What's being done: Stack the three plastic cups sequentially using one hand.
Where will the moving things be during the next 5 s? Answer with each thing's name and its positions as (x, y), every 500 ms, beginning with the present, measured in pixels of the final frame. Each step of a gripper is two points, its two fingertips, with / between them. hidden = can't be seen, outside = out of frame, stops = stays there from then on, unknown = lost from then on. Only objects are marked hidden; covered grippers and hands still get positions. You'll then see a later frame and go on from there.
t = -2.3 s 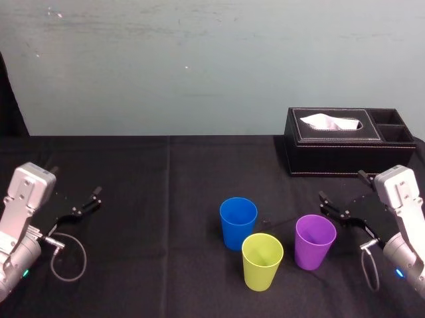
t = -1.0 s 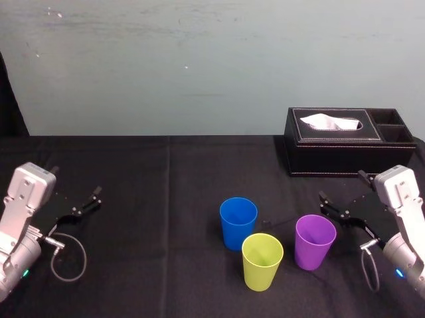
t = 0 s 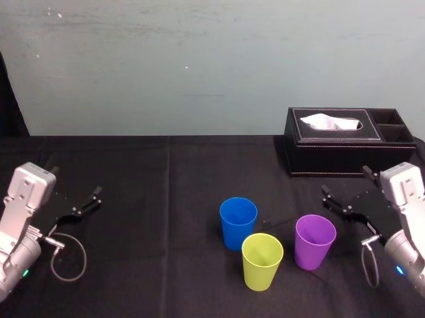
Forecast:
purple plastic cup: (314, 241) (314, 241) (314, 241) (314, 241) (314, 241) (314, 241) (314, 241) (315, 241) (315, 240) (299, 220) (277, 195)
right gripper: (324, 187)/(365, 168) (347, 210)/(387, 189) (361, 232)/(401, 209) (341, 250)/(379, 226) (321, 269)/(356, 243) (309, 266)/(342, 242) (298, 258)/(331, 236) (299, 254)/(328, 236) (301, 250)/(325, 236) (284, 230)/(308, 215) (264, 205)/(287, 189)

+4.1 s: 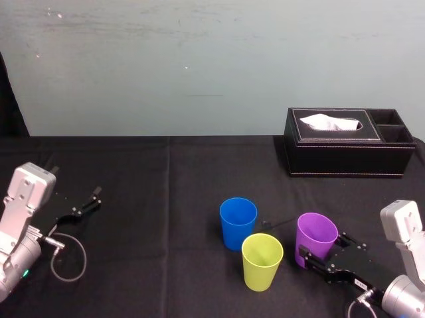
purple plastic cup: (315, 240) (294, 215) (273, 190) (255, 171) (249, 177) (244, 184) (239, 189) (239, 192) (239, 194) (239, 214) (238, 219)
right gripper: (301, 250)/(324, 236) (280, 225)/(304, 210) (260, 200)/(283, 184) (243, 182)/(266, 165) (237, 188)/(259, 170) (232, 195)/(253, 176) (227, 201)/(247, 181) (228, 204)/(248, 184) (228, 206)/(248, 185) (226, 209)/(253, 183) (235, 196)/(265, 168)

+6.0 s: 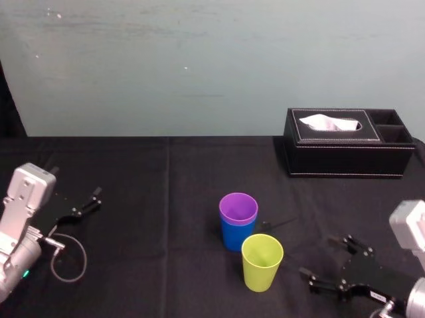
lime green plastic cup: (262, 261) (262, 261) (262, 261) (262, 261) (261, 260) (260, 260) (260, 260) (262, 256) (263, 252) (266, 213) (251, 184)
right gripper: (301, 271)/(330, 240) (284, 296)/(312, 258) (270, 297)/(296, 259) (257, 288)/(285, 256) (251, 279)/(278, 251) (245, 274)/(272, 247) (239, 273)/(267, 245) (242, 268)/(268, 243) (245, 264)/(268, 242) (248, 226)/(271, 204) (232, 196)/(255, 174)

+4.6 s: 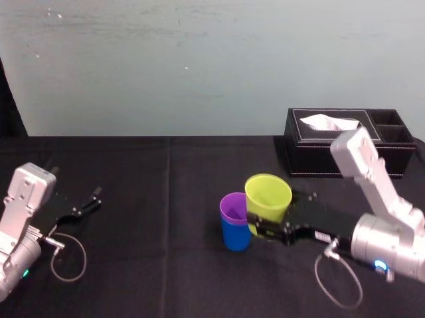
lime green plastic cup: (267, 203) (247, 179) (239, 180) (239, 183) (239, 185) (239, 192) (239, 195) (239, 211) stops
right gripper: (248, 217)/(272, 194) (228, 191)/(251, 170) (222, 191)/(243, 170) (221, 194)/(242, 173) (221, 196)/(241, 175) (222, 203)/(242, 182) (222, 205)/(243, 180) (223, 195)/(252, 168) (256, 187)/(291, 168) (279, 185)/(318, 172) (277, 191)/(315, 178)

